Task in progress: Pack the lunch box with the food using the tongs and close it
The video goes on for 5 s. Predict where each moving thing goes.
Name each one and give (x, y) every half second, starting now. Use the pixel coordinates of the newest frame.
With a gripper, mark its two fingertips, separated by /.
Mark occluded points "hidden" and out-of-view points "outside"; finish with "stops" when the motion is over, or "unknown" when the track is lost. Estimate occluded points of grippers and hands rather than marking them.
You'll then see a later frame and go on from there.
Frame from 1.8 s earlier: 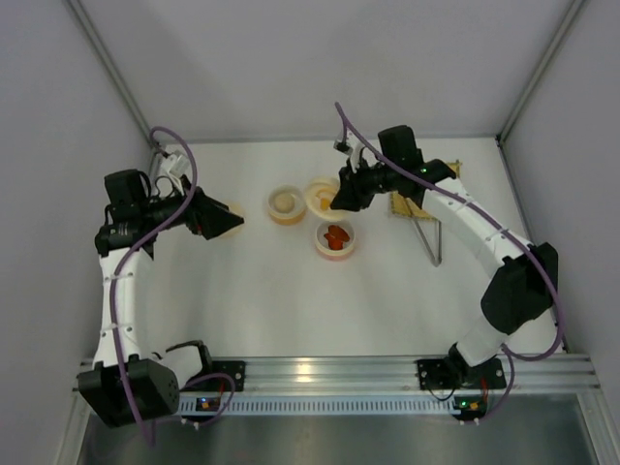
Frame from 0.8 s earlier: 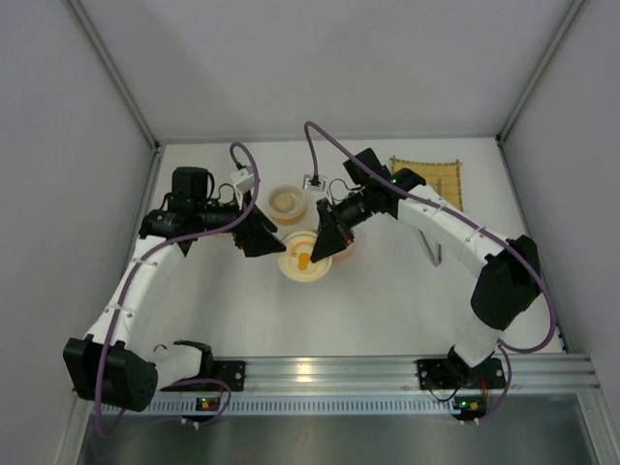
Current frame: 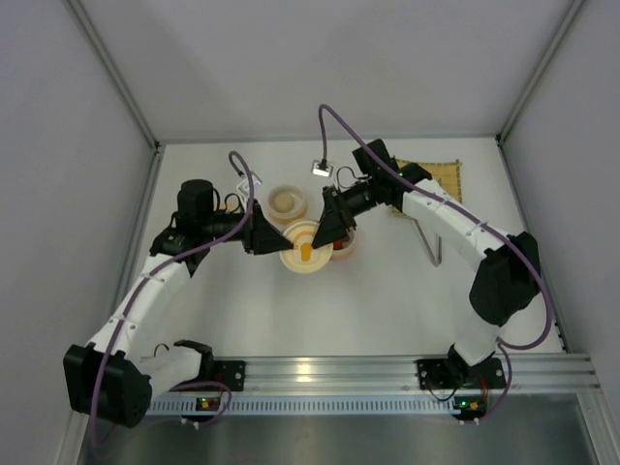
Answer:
cream round lid with orange tab: (305, 247) (306, 237) (310, 232) (309, 239) (304, 248) (296, 251) (291, 255) (290, 258) (288, 262) (289, 254) (288, 248)
robot's left gripper: (291, 241)/(293, 244) (291, 231)/(293, 233) (274, 223)/(289, 241) (279, 229)/(284, 252) (278, 242)/(282, 262) (284, 241)/(287, 264) (288, 241)/(292, 265) (286, 237)/(291, 263) (288, 244)/(290, 259) (288, 270)/(288, 280) (269, 226)/(282, 257)
robot's right gripper: (312, 246)/(312, 242) (316, 246)/(316, 245) (320, 239)/(320, 237) (321, 248)/(322, 247) (315, 259)/(315, 258) (307, 260)/(308, 259) (301, 264)/(302, 263) (300, 267)/(301, 266) (299, 268)/(300, 268) (302, 257)/(303, 257) (300, 257)/(302, 256)

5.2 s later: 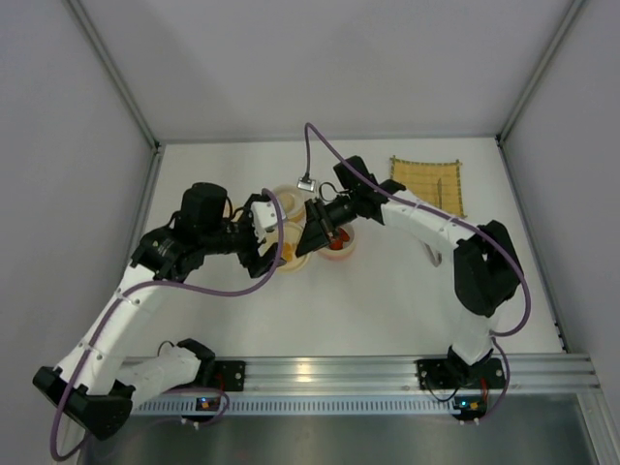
cream round lid with orange tab: (286, 247) (285, 246) (285, 250) (284, 252) (287, 236) (292, 209) (285, 195) (283, 200) (282, 198) (286, 199) (287, 197)
robot's left gripper: (274, 229)/(286, 260) (281, 234)/(288, 260) (280, 239)/(285, 253) (282, 241)/(285, 250) (282, 243)/(282, 245) (293, 205)/(294, 206) (283, 190)/(284, 190) (278, 194)/(279, 194) (279, 193)/(281, 193) (285, 194)/(286, 194) (283, 190)/(285, 190)
robot's right gripper: (296, 255)/(298, 255) (294, 255)/(295, 256) (295, 258)/(297, 259) (295, 258)/(296, 260) (304, 241)/(310, 249) (400, 183)/(412, 187) (410, 202)/(428, 199) (410, 203)/(428, 201) stops

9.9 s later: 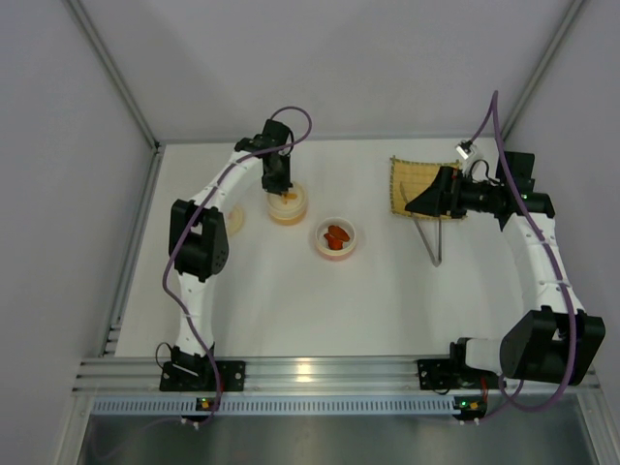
cream round lid with orange tab: (287, 200) (287, 200) (286, 200) (286, 200) (286, 206) (283, 232) (280, 248) stops
round yellow lunch box container: (287, 205) (287, 205) (287, 205) (287, 206) (287, 212) (285, 238) (282, 253) stops
robot's left gripper: (283, 194)/(285, 194) (283, 194)/(285, 194) (282, 195)/(283, 195) (282, 196)/(284, 196) (284, 199)/(286, 199) (284, 225)/(285, 225) (278, 245)/(279, 246) stops

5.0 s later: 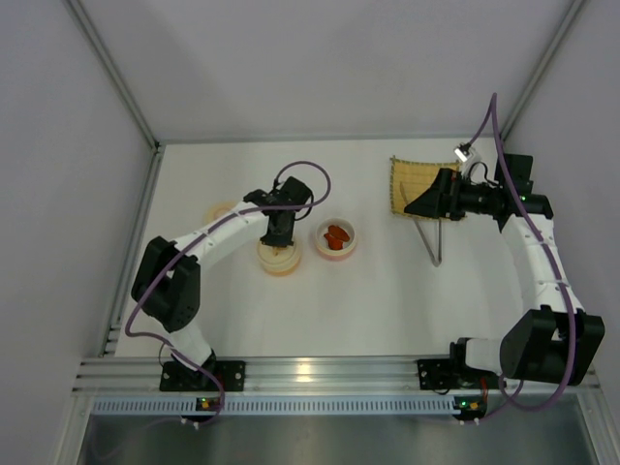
cream round lid with orange tab: (278, 251) (282, 252) (282, 252) (281, 251) (281, 251) (283, 252) (285, 253) (289, 251) (288, 229) (284, 226) (282, 229)
round yellow lunch box container: (280, 256) (282, 256) (283, 256) (283, 256) (283, 256) (284, 256) (286, 257) (290, 254) (289, 233) (285, 230) (283, 233)
robot's left gripper: (275, 245)/(277, 245) (281, 245)/(283, 246) (283, 246)/(284, 246) (279, 244)/(281, 245) (279, 245)/(281, 245) (278, 246)/(280, 247) (284, 247)/(285, 248) (289, 248)/(290, 250) (289, 226)/(289, 228) (282, 215)/(283, 217) (276, 210)/(281, 224)

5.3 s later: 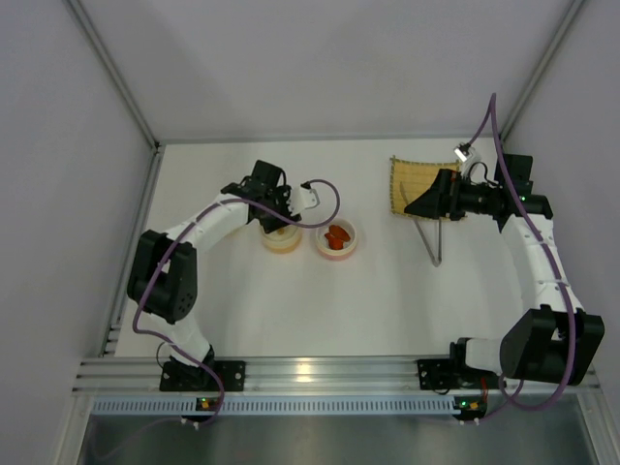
robot's left gripper: (275, 214)/(280, 228) (270, 218)/(276, 232) (267, 217)/(275, 234) (264, 216)/(275, 240) (263, 208)/(267, 212) (270, 227)/(275, 235) (269, 223)/(274, 229) (271, 219)/(276, 225) (264, 204)/(274, 213) (267, 207)/(273, 211) (272, 217)/(276, 221)

